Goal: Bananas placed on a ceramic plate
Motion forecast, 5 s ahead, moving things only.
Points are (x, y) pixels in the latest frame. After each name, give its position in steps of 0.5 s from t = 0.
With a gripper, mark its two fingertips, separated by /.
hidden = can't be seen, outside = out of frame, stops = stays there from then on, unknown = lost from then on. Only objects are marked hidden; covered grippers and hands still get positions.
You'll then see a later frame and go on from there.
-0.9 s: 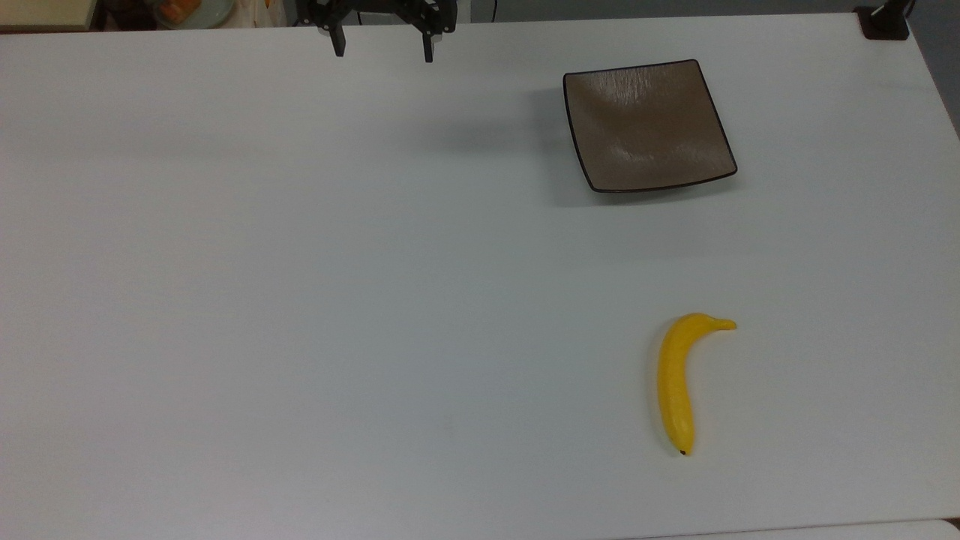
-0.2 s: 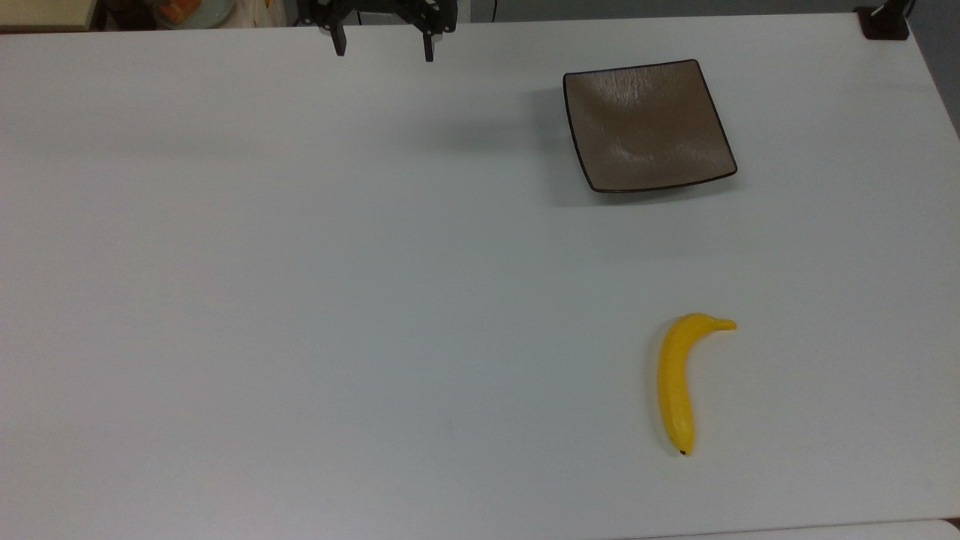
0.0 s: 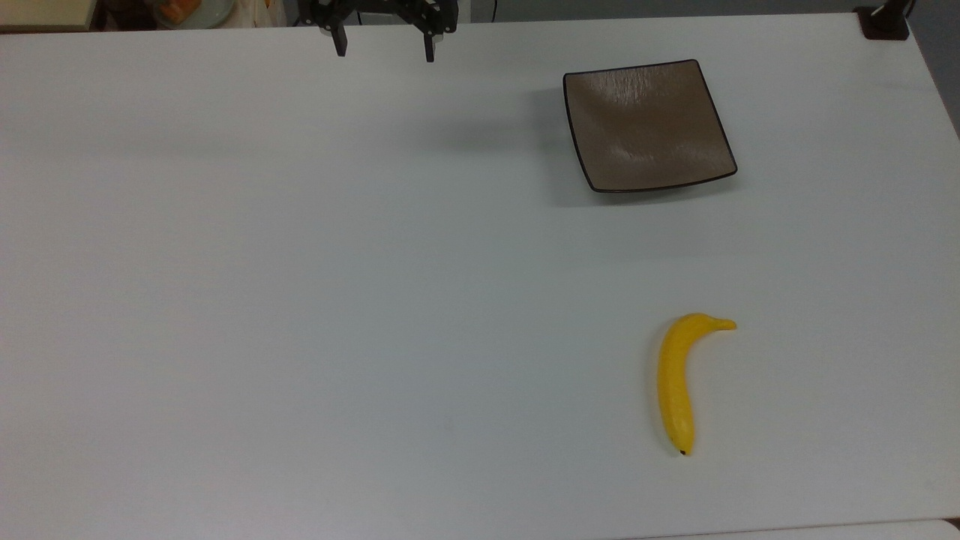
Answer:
gripper: (347, 49)/(426, 54) (376, 71)/(455, 79) (471, 167)/(546, 179) (532, 237)/(607, 249) (568, 284)/(640, 298) (608, 322)/(678, 333) (623, 351)/(692, 362) (633, 361)/(702, 371) (639, 365)/(697, 372) (654, 372)/(681, 375) (659, 374)/(685, 377)

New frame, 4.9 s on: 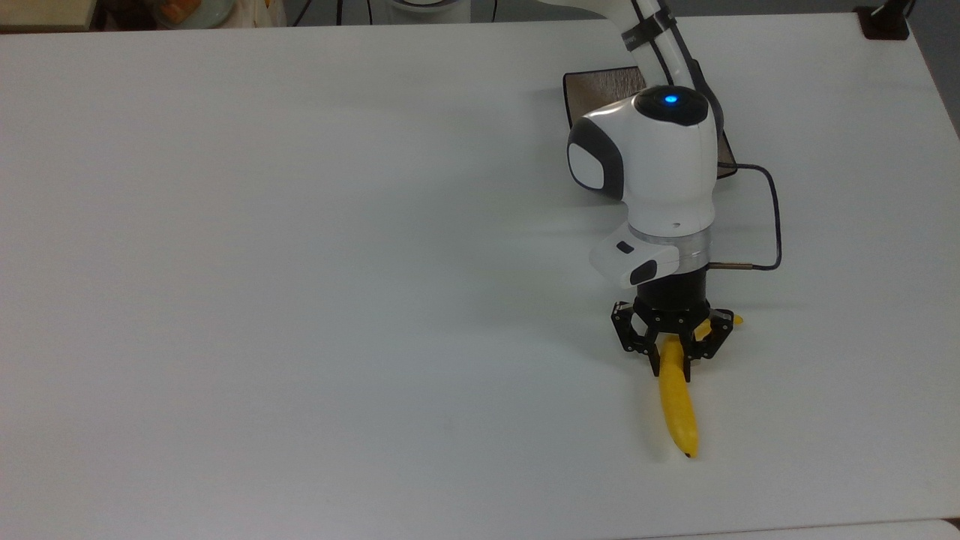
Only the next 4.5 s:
yellow banana: (682, 372) (660, 348) (643, 260) (635, 173) (639, 122) (634, 125) (645, 134) stops
gripper: (658, 374)/(684, 377) (634, 354)/(661, 360) (613, 270)/(641, 274) (608, 177)/(636, 177) (620, 110)/(646, 109) (608, 101)/(661, 97) (595, 101)/(661, 95) (507, 82)/(576, 71) (400, 59)/(478, 58) (357, 56)/(436, 60)

